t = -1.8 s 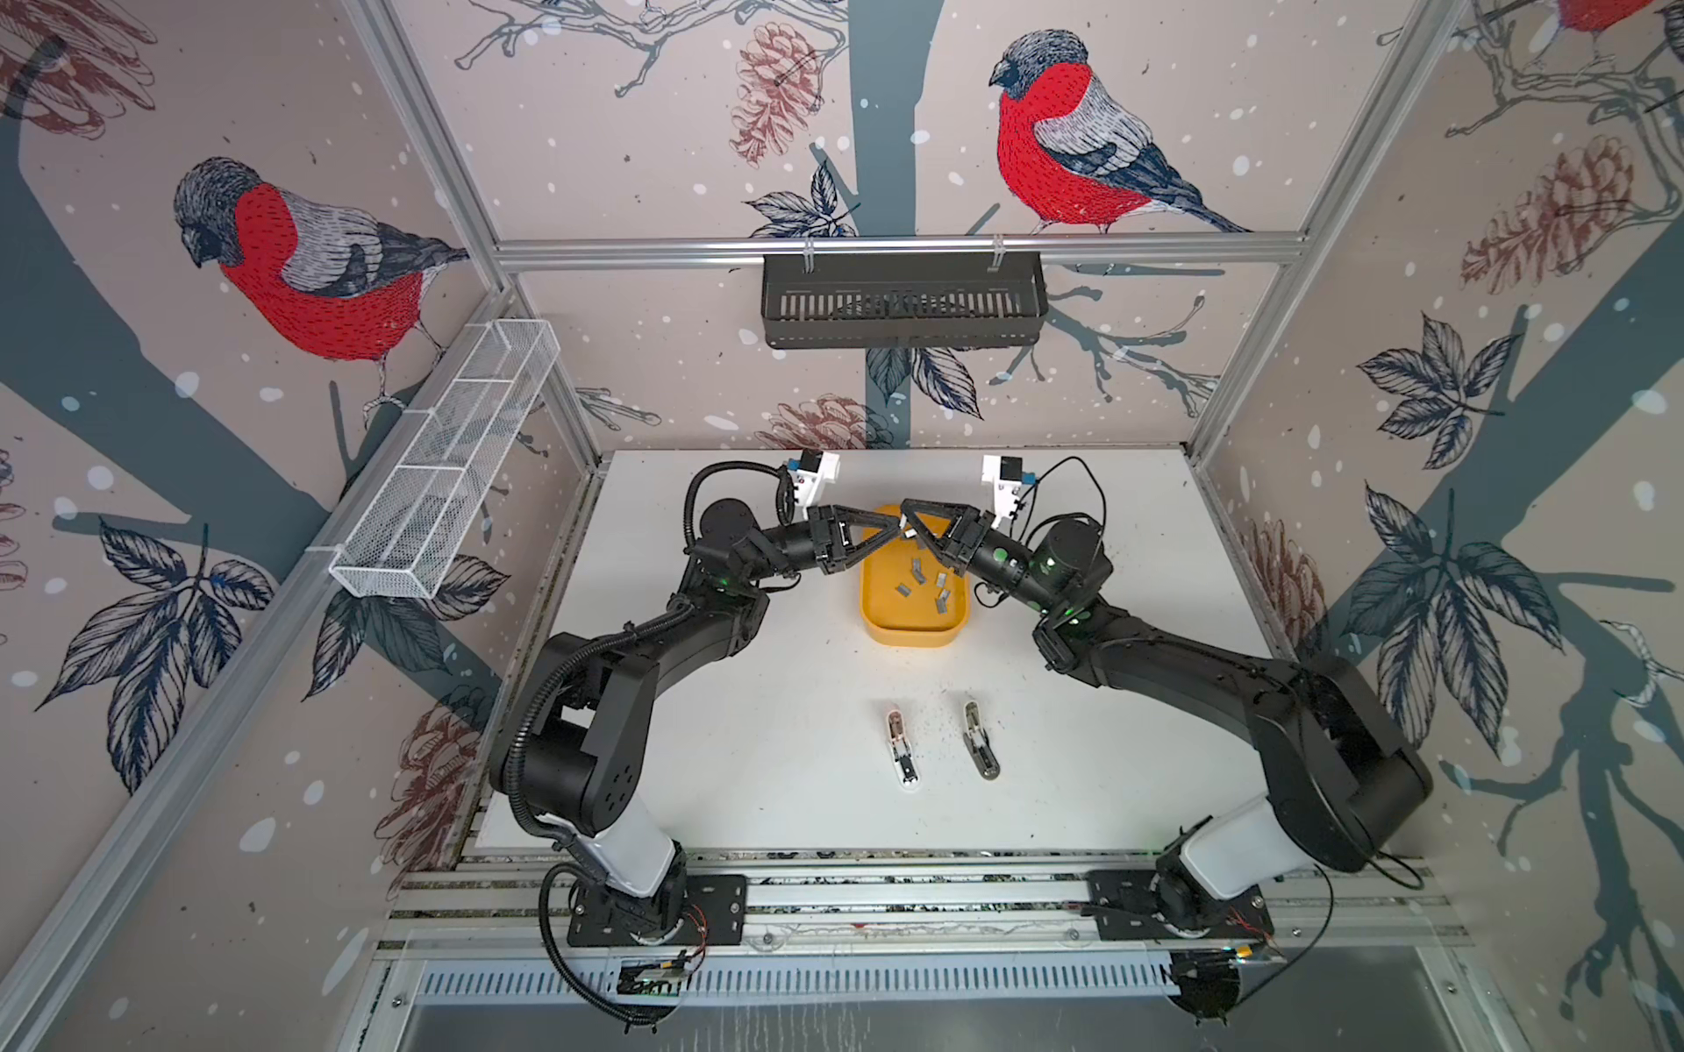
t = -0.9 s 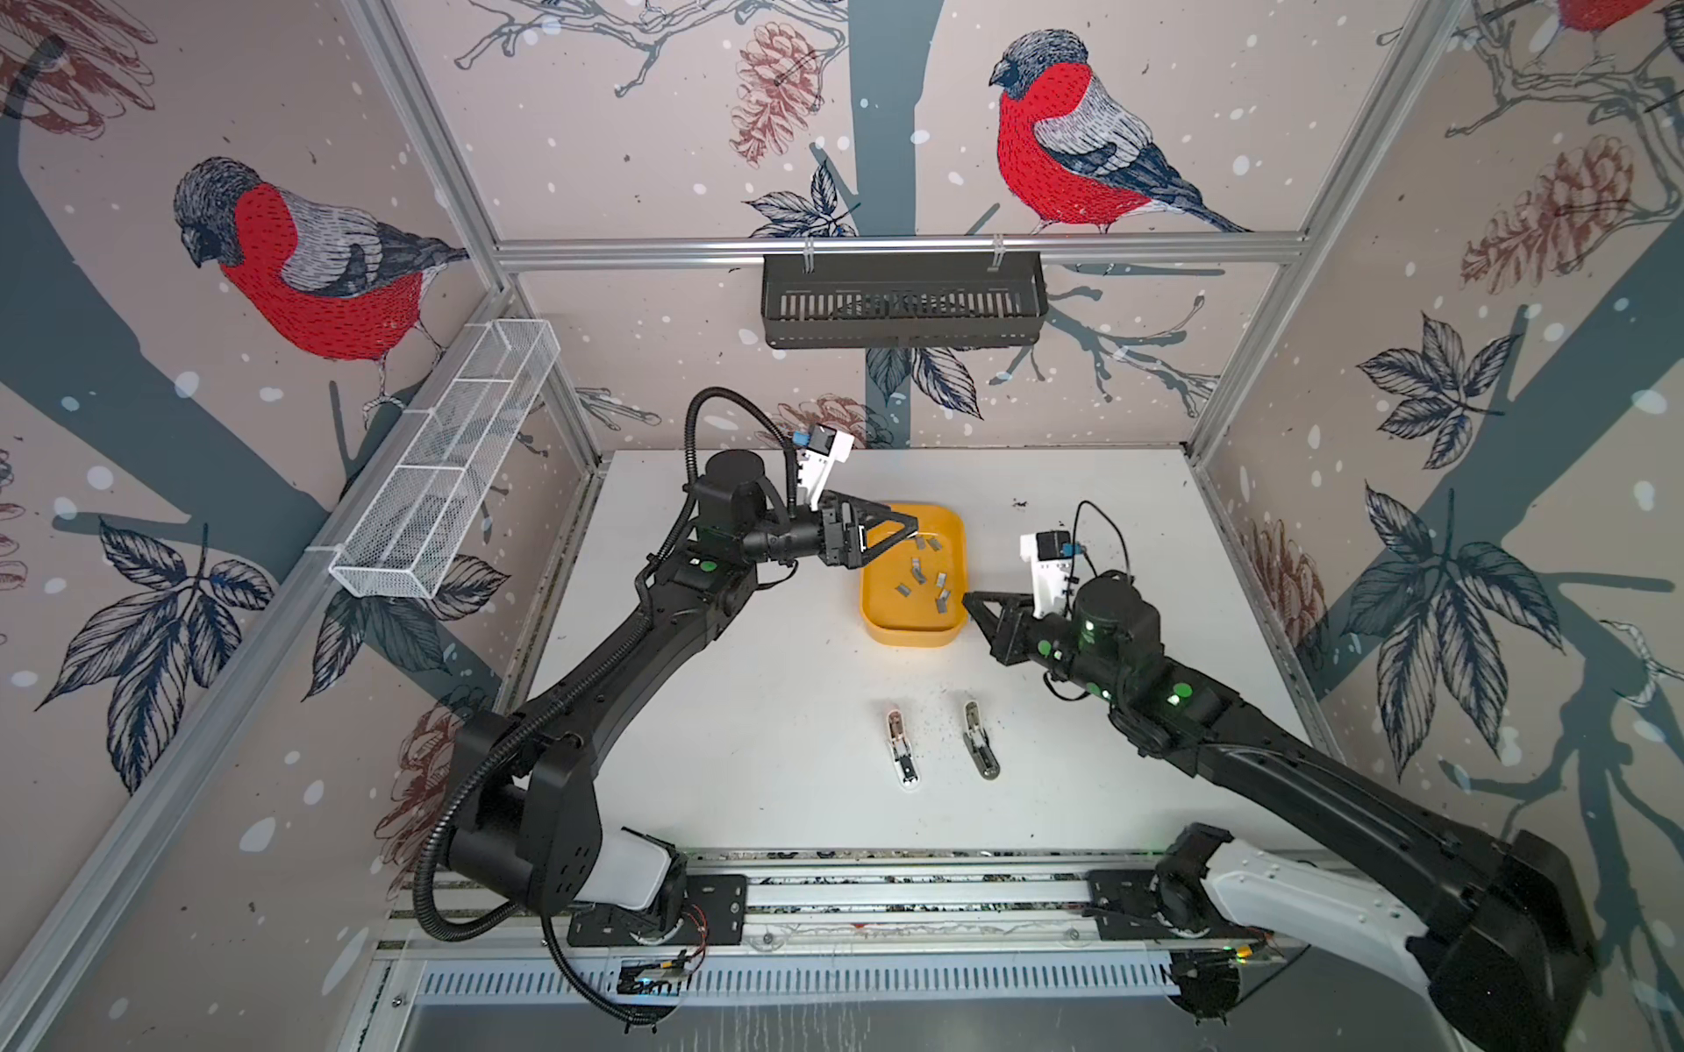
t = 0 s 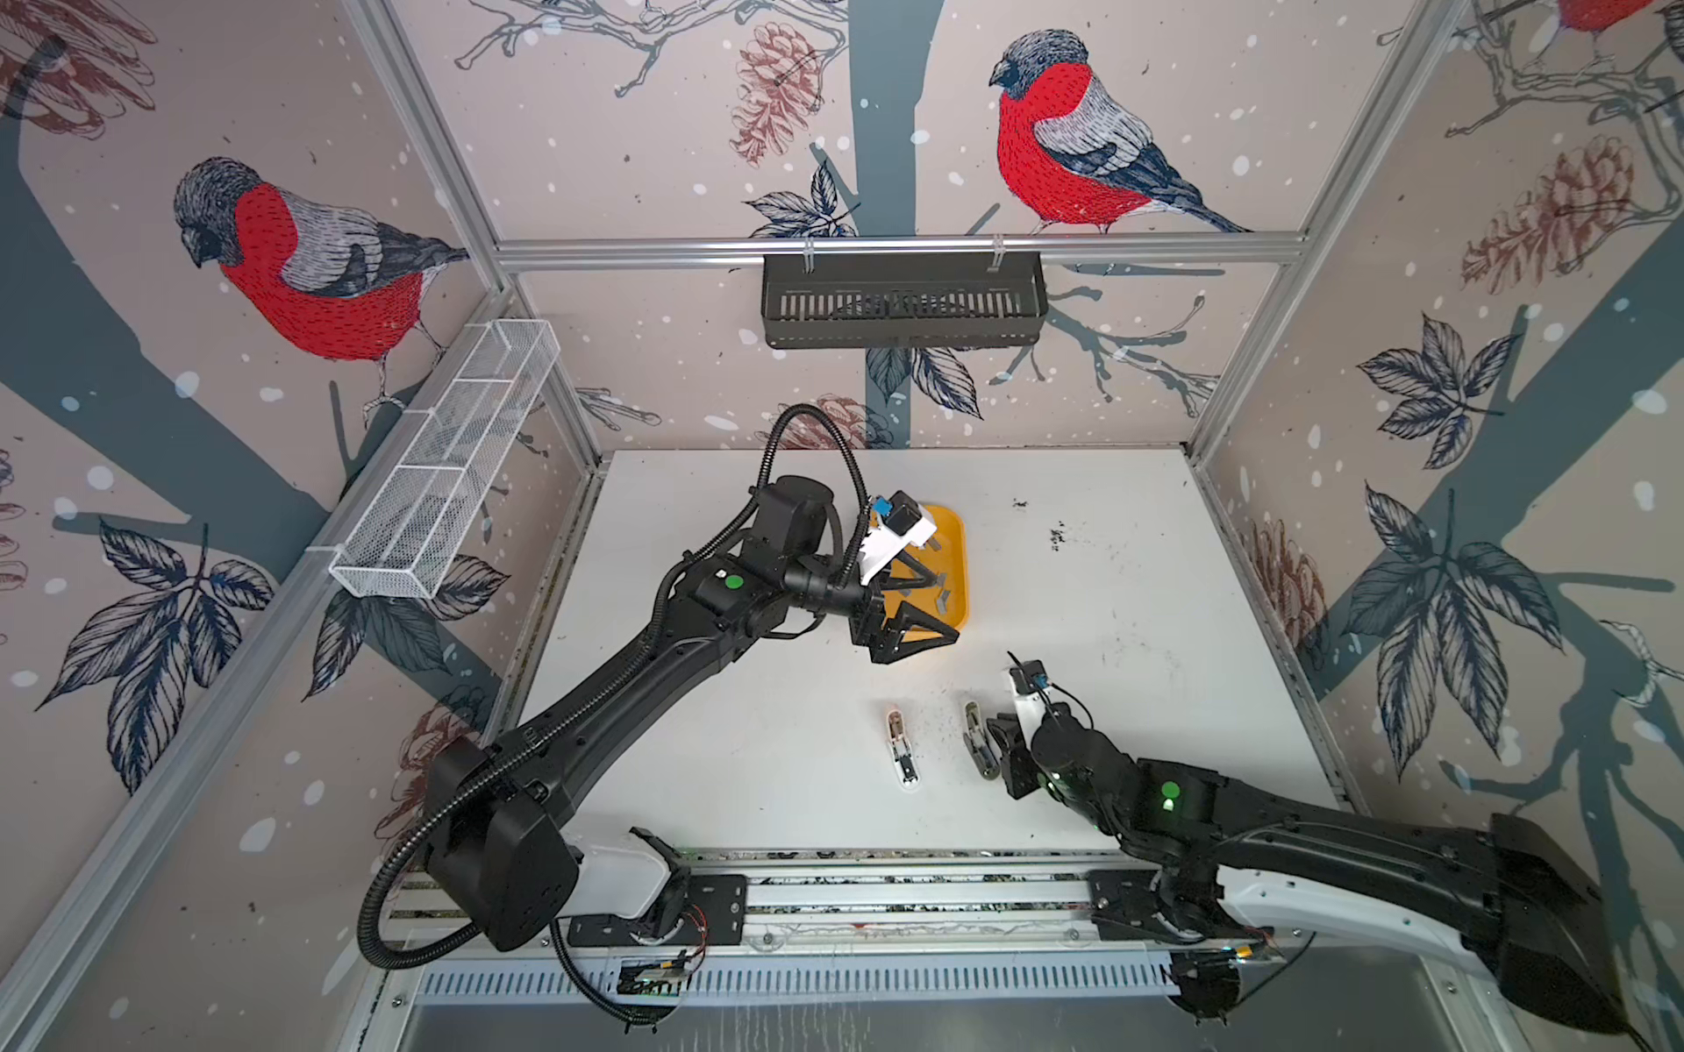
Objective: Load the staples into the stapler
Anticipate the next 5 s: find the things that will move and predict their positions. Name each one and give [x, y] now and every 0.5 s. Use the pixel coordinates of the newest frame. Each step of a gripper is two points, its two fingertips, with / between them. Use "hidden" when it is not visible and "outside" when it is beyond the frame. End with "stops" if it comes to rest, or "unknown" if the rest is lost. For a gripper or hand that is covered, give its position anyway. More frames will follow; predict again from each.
left gripper: [937, 579]/[960, 636] [945, 586]/[968, 644] [948, 589]/[974, 648] [950, 590]/[974, 650] [950, 592]/[976, 653] [951, 593]/[976, 654] [952, 594]/[976, 655] [952, 594]/[976, 655] [948, 588]/[974, 646] [929, 563]/[960, 598] [938, 525]/[957, 539]
right gripper: [992, 718]/[987, 723] [987, 726]/[981, 731] [981, 731]/[976, 736] [978, 731]/[972, 736] [976, 731]/[968, 737] [976, 731]/[968, 738] [976, 731]/[968, 739] [990, 724]/[977, 730] [999, 689]/[981, 697] [1041, 649]/[1001, 658] [1106, 644]/[1042, 660]

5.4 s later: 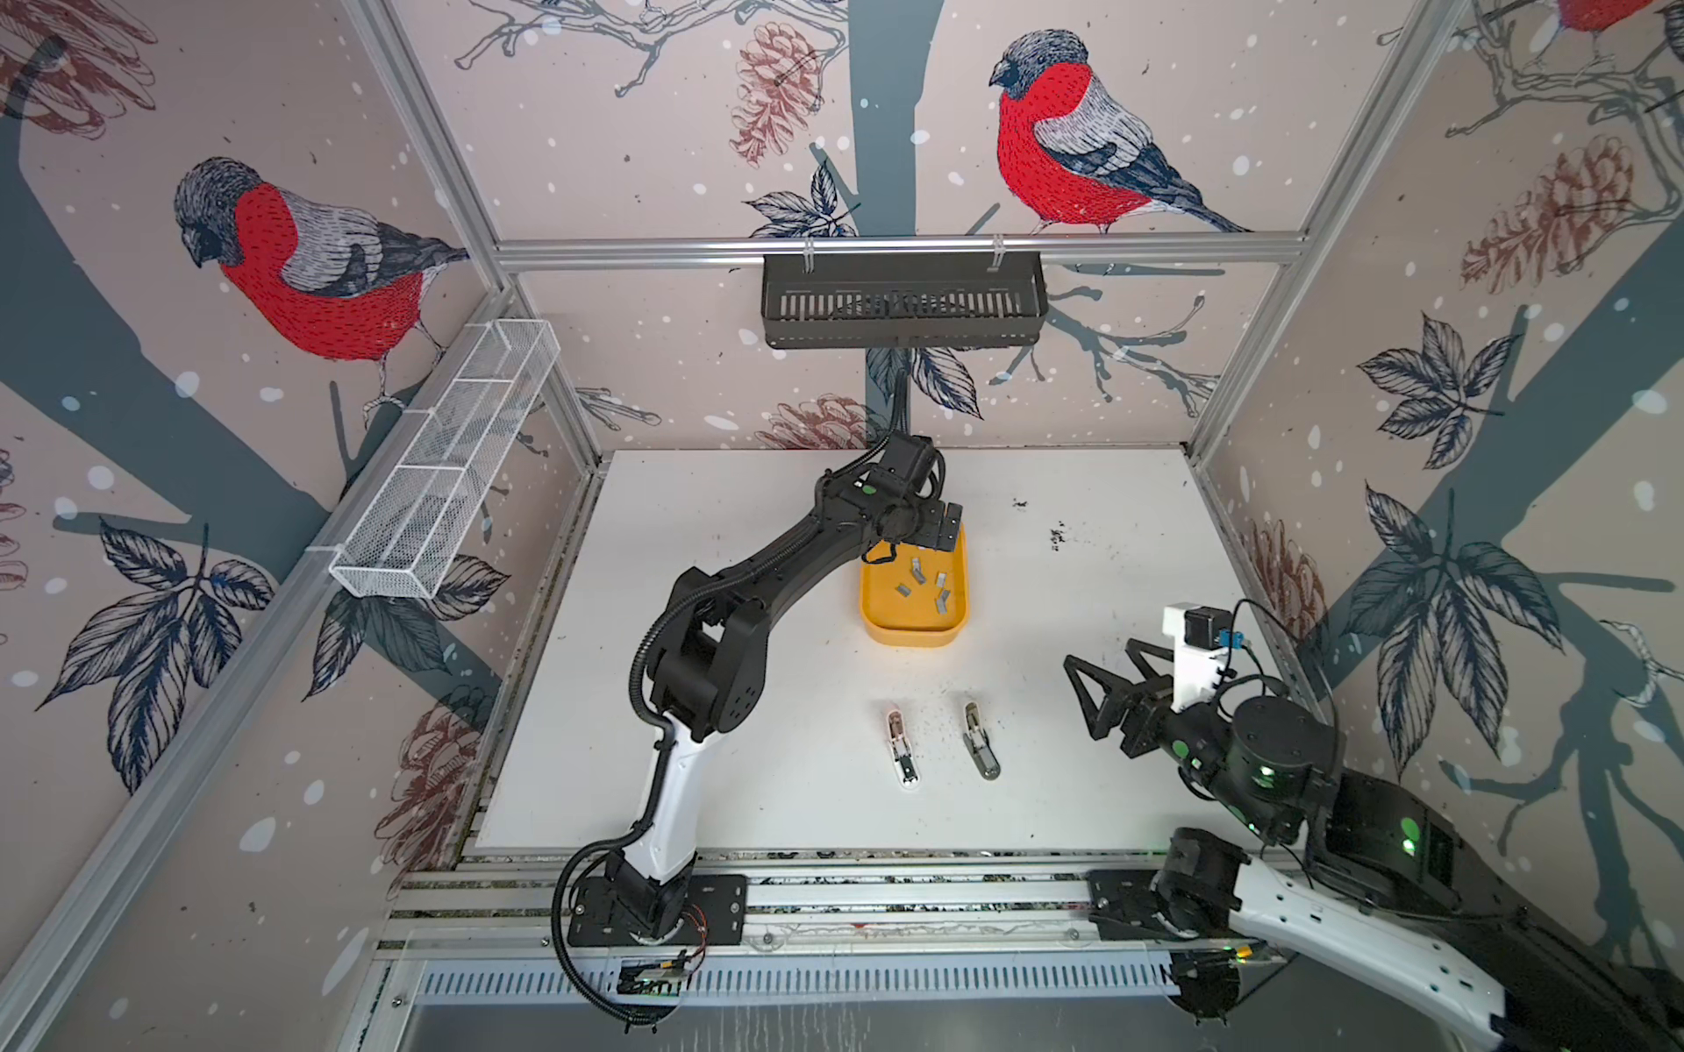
left gripper: [931, 534]/[955, 539] [902, 555]/[929, 558] [908, 563]/[926, 568] [910, 568]/[924, 573] [913, 568]/[921, 571] [915, 566]/[921, 569] [914, 564]/[919, 566] [911, 572]/[916, 574] [910, 572]/[916, 575] [910, 561]/[915, 564] [902, 528]/[904, 533]

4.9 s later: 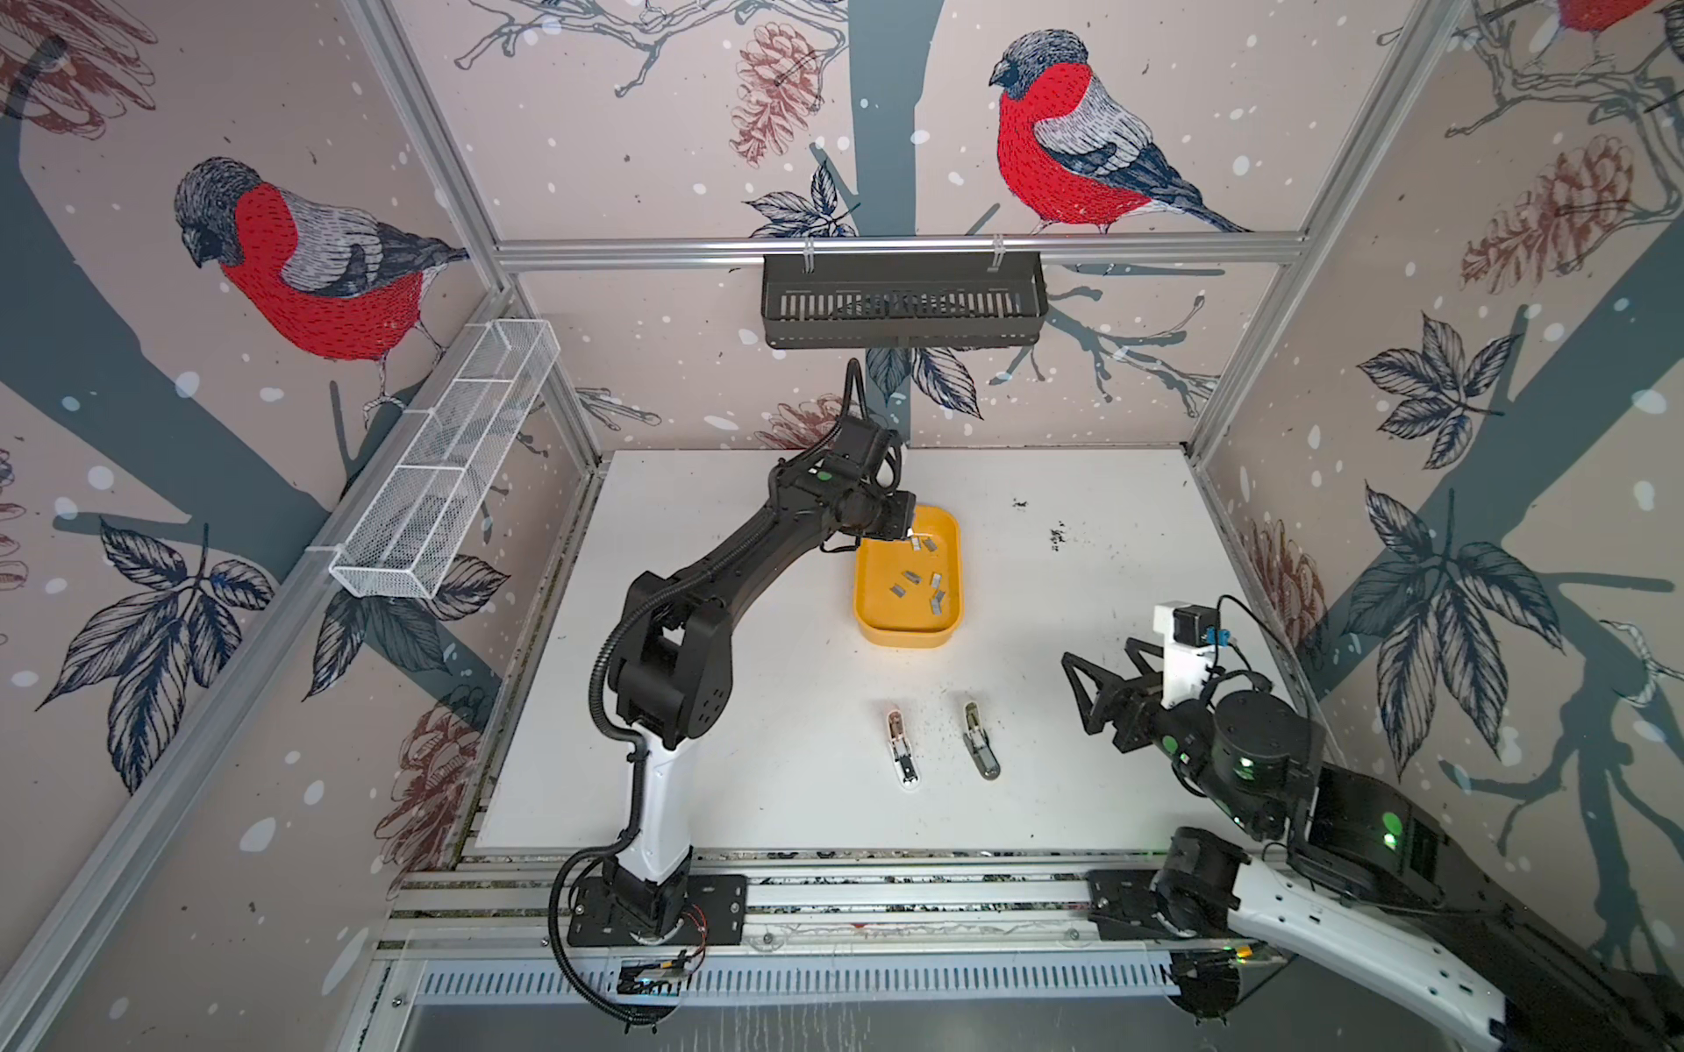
staple strip: [910, 537] [879, 518] stops
left gripper: [908, 531]/[910, 537] [879, 515]/[879, 521] stops
right gripper: [1126, 642]/[1063, 655] [1042, 610]/[989, 621] [992, 555]/[976, 560] [950, 528]/[944, 536] [917, 504]/[913, 514] [901, 497]/[896, 508] [892, 492]/[888, 505] stops

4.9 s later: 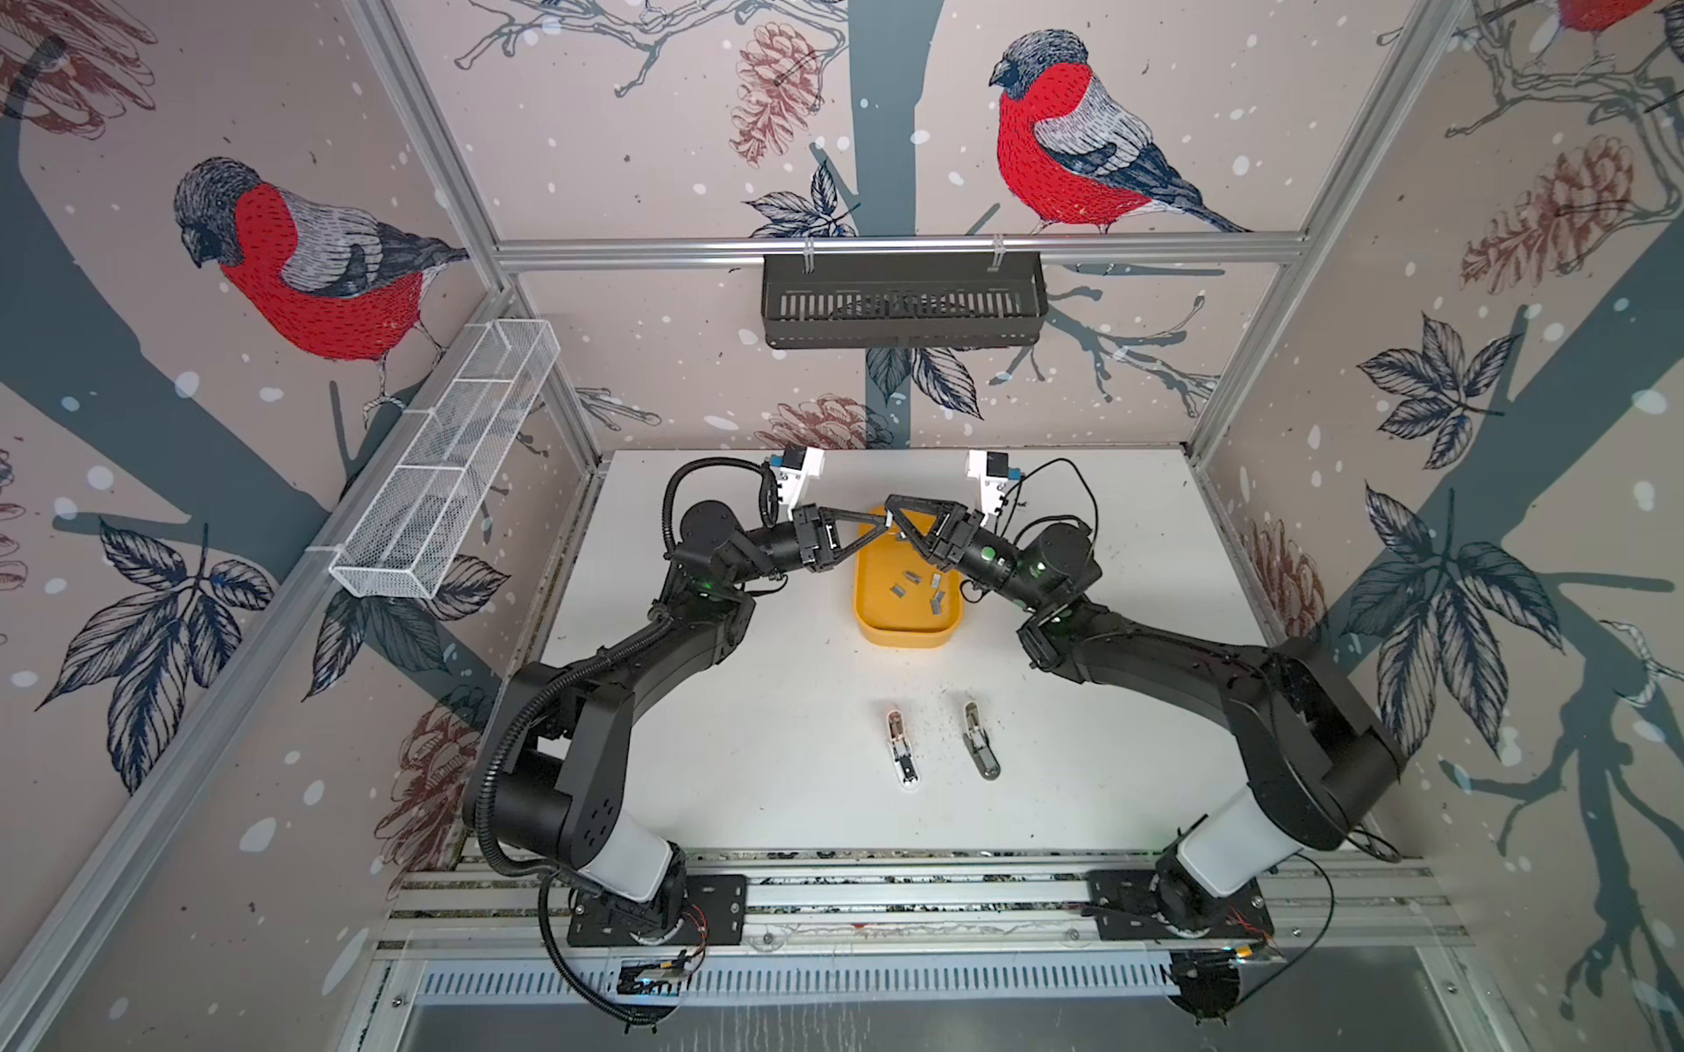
staple strip: [889, 518] [889, 518] [889, 518] [900, 521] [897, 581] [900, 653] [902, 721] hidden hidden hidden hidden
left gripper: [889, 521]/[889, 526] [889, 521]/[889, 526] [887, 518]/[887, 526] [876, 508]/[874, 518] [855, 497]/[871, 510] [833, 594]/[863, 614] [814, 685]/[856, 712] [822, 702]/[862, 734] stops
right gripper: [887, 497]/[887, 505] [887, 497]/[887, 505] [889, 497]/[889, 505] [897, 502]/[897, 510] [895, 560]/[895, 568] [901, 635]/[899, 643] [908, 706]/[902, 714] [903, 725]/[898, 730] [902, 732]/[896, 738] stops

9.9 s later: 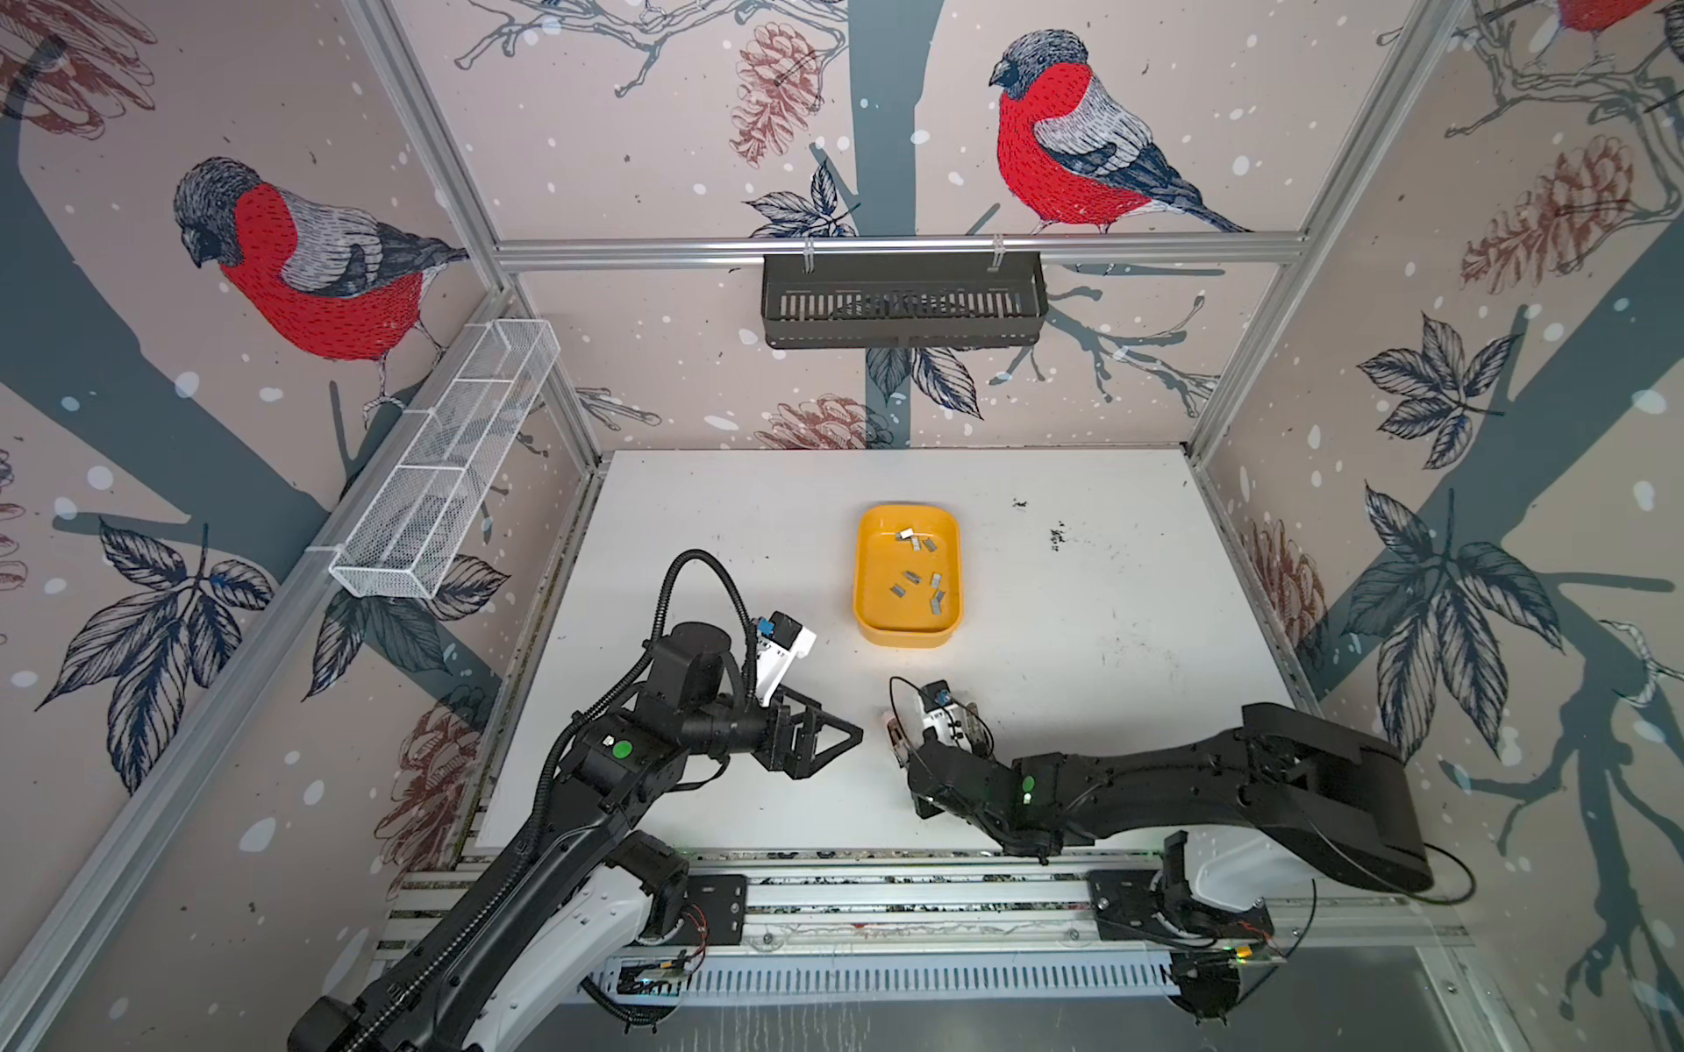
small grey stapler: [979, 736] [979, 736] [979, 736] [979, 736] [979, 736] [979, 736] [979, 736] [979, 736] [979, 722] [977, 706] [979, 700]
left gripper: [824, 707]/[863, 734] [826, 707]/[866, 734] [871, 608]/[908, 636] [921, 526]/[958, 563] [905, 526]/[945, 565] stops
right gripper: [916, 747]/[908, 752] [918, 739]/[908, 744] [968, 702]/[950, 710] [1002, 710]/[979, 718] [1013, 744]/[989, 752] [1016, 760]/[992, 768] [1002, 755]/[981, 763] [995, 744]/[976, 752] [988, 717]/[968, 723] [981, 697]/[960, 702] [992, 694]/[968, 700]

